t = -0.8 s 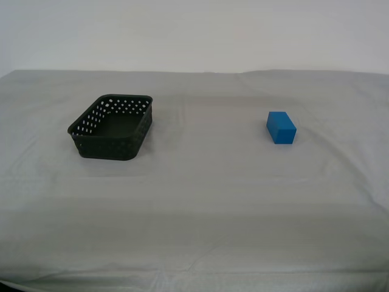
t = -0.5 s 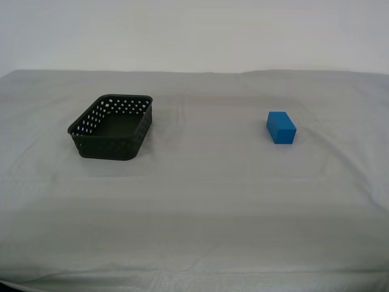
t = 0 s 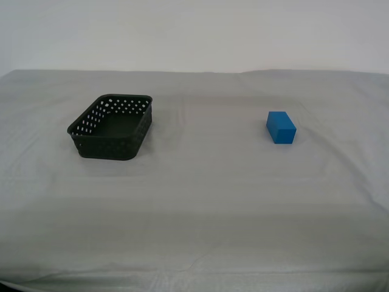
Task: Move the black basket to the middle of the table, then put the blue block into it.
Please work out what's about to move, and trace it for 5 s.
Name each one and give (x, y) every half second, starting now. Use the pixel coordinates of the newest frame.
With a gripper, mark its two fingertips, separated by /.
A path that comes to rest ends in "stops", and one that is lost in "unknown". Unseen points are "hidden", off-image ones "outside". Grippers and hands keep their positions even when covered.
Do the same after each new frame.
black perforated basket: (111, 127) (111, 127) (111, 127) (111, 127) (111, 127) (111, 127) (111, 127) (128, 126) (155, 124) (182, 121) (189, 128)
left gripper: outside outside outside (50, 61)/(53, 59) (53, 94)/(73, 88) (57, 108)/(88, 102) (69, 124)/(93, 118) (93, 126)/(109, 121) (122, 117)/(134, 113) (152, 109)/(158, 106) (144, 102)/(170, 99)

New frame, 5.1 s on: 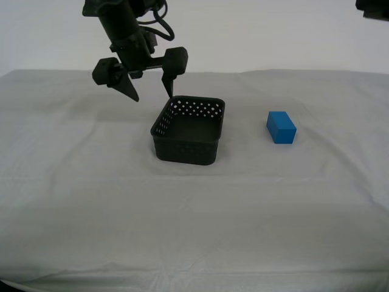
blue block: (281, 128) (281, 128) (279, 128) (277, 129) (230, 95) (196, 89) (182, 126) (180, 134) stops
left gripper: (138, 101)/(171, 98) (91, 90)/(123, 84) (83, 87)/(115, 81) stops
right gripper: (357, 8)/(363, 16) (301, 71)/(319, 77) (263, 113)/(291, 113) (261, 128)/(286, 124) (213, 96)/(238, 90) (179, 84)/(205, 80) (171, 86)/(196, 86) stops

